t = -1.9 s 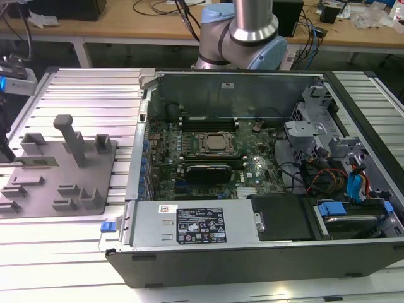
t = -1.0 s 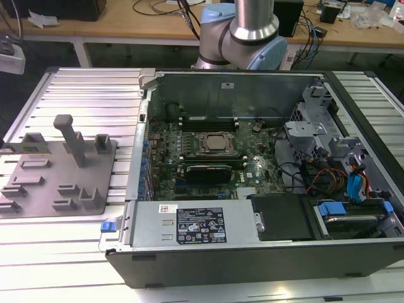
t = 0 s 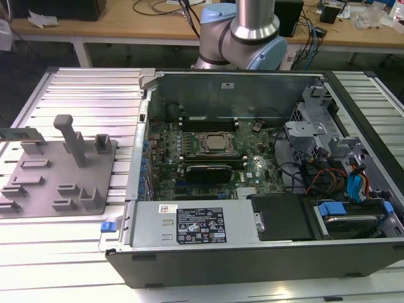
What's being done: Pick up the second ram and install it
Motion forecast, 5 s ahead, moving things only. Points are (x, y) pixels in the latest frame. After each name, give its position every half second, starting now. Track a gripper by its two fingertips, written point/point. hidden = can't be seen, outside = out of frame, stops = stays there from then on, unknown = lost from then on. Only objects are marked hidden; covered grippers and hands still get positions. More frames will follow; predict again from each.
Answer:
green RAM stick: (10, 135) (9, 127) (8, 121) (7, 115) (6, 107) (5, 102) (4, 98) (5, 98) (7, 98) stops

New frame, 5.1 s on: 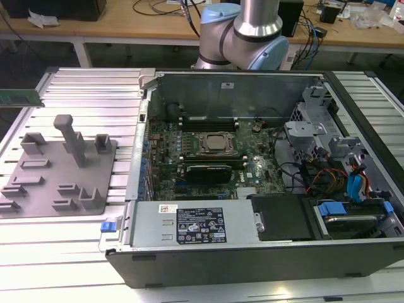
green RAM stick: (9, 98) (11, 98) (13, 98) (15, 98) (26, 98) (38, 98) (53, 98) (66, 98) (81, 98) (102, 98) (118, 98)
gripper: outside outside outside (4, 108)/(4, 108) (18, 108)/(18, 108) (32, 108)/(32, 108) (46, 108)/(46, 108) (60, 107)/(60, 107) (75, 107)/(75, 107) (94, 107)/(94, 107) (109, 107)/(109, 107)

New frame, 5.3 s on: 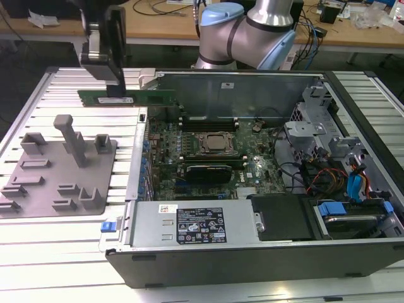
green RAM stick: (128, 98) (144, 98) (161, 98) (177, 98) (195, 98) (212, 99) (217, 100) (218, 102) (219, 104) (219, 108) (219, 112)
gripper: (119, 107)/(119, 107) (136, 107)/(136, 107) (153, 107)/(153, 107) (166, 107)/(166, 107) (186, 106)/(186, 106) (205, 106)/(205, 106) (208, 108)/(208, 108) (209, 110)/(209, 110) (210, 110)/(210, 110) (210, 113)/(210, 113) (209, 118)/(209, 118)

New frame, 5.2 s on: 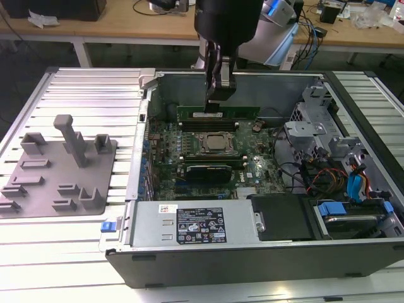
green RAM stick: (218, 114) (217, 116) (216, 118) (215, 120) (214, 123) (214, 126) (213, 128) (213, 130) (212, 132) stops
gripper: (209, 121)/(209, 121) (208, 122)/(208, 122) (207, 125)/(207, 125) (206, 126)/(206, 126) (205, 129)/(205, 129) (205, 132)/(205, 132) (205, 134)/(205, 134) (204, 135)/(204, 135) stops

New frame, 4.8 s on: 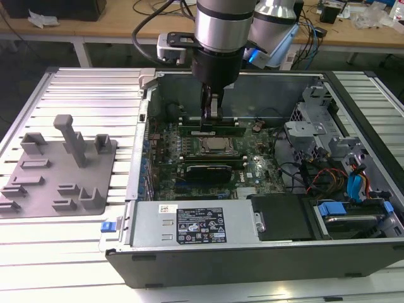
green RAM stick: (212, 133) (212, 134) (212, 135) (211, 137) (211, 139) (211, 142) (211, 145) (211, 148) stops
gripper: (203, 138)/(203, 138) (203, 138)/(203, 138) (203, 138)/(203, 138) (203, 142)/(203, 142) (203, 145)/(203, 145) (202, 148)/(202, 148) (202, 149)/(202, 149) (202, 153)/(202, 153) (203, 154)/(203, 154) stops

